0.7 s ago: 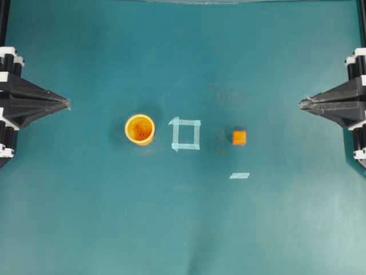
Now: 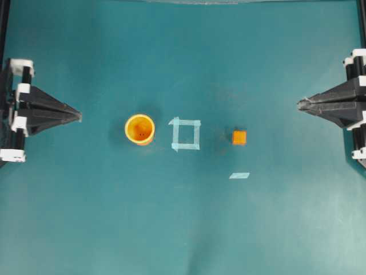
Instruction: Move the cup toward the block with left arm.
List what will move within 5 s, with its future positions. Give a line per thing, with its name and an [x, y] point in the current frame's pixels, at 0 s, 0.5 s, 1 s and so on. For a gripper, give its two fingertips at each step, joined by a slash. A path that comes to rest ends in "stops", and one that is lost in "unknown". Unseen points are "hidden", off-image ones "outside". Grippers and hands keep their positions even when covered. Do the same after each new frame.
orange cup: [140, 129] [140, 129] [140, 129] [140, 129] [140, 129] [140, 129] [141, 129] [143, 128] [145, 129] [155, 125] [179, 118]
robot's left gripper: [79, 112]/[78, 117] [86, 114]/[86, 125] [86, 109]/[87, 139] [89, 111]/[90, 145] [108, 114]/[110, 147] [128, 117]/[129, 150] [137, 115]/[139, 148] [146, 113]/[147, 147] [150, 114]/[151, 147] [158, 117]/[159, 144] [184, 106]/[185, 136]

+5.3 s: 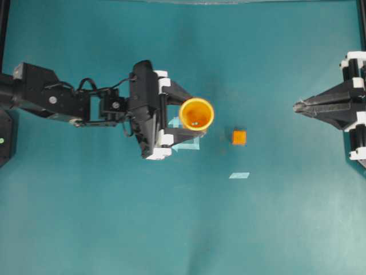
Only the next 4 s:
orange cup: [196, 115] [216, 114] [229, 116] [242, 118] [250, 119] stops
robot's left gripper: [201, 103]/[203, 133] [220, 102]/[222, 133] [230, 106]/[232, 136] [248, 107]/[250, 138] [255, 107]/[256, 139] stops

